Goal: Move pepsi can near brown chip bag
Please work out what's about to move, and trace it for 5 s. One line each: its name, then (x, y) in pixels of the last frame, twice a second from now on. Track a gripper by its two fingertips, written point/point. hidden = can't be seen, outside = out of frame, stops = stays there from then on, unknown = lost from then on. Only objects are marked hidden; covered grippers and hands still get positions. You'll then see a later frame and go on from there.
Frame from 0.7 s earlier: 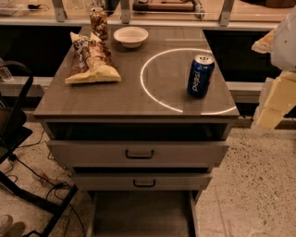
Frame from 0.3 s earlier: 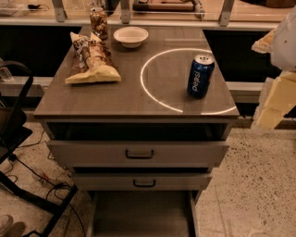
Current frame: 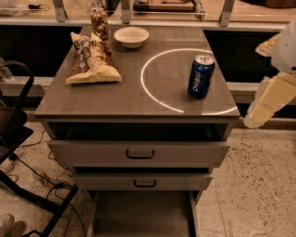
robot gripper with yellow fingers: (250, 125)/(247, 120) (243, 109)/(242, 104) (240, 101)/(241, 97) (240, 97)/(241, 94) (239, 93)/(240, 91) (223, 92)/(225, 89) (209, 89)/(212, 87) (201, 86)/(205, 82) (195, 80)/(203, 73) (191, 76)/(201, 66) (190, 76)/(199, 66)

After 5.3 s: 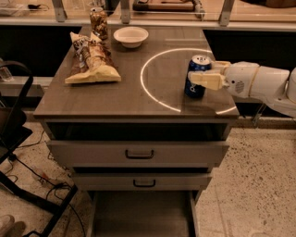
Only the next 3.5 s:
blue pepsi can: (198, 76) (182, 67) (162, 61) (141, 67) (116, 71) (100, 76) (93, 79) (90, 79)
robot gripper with yellow fingers: (190, 77)/(198, 67) (173, 67)/(181, 55) (153, 61)/(161, 50) (131, 66)/(139, 56) (106, 71)/(114, 60) (91, 79)/(98, 66) (83, 82)/(90, 68) (79, 83)/(87, 69)

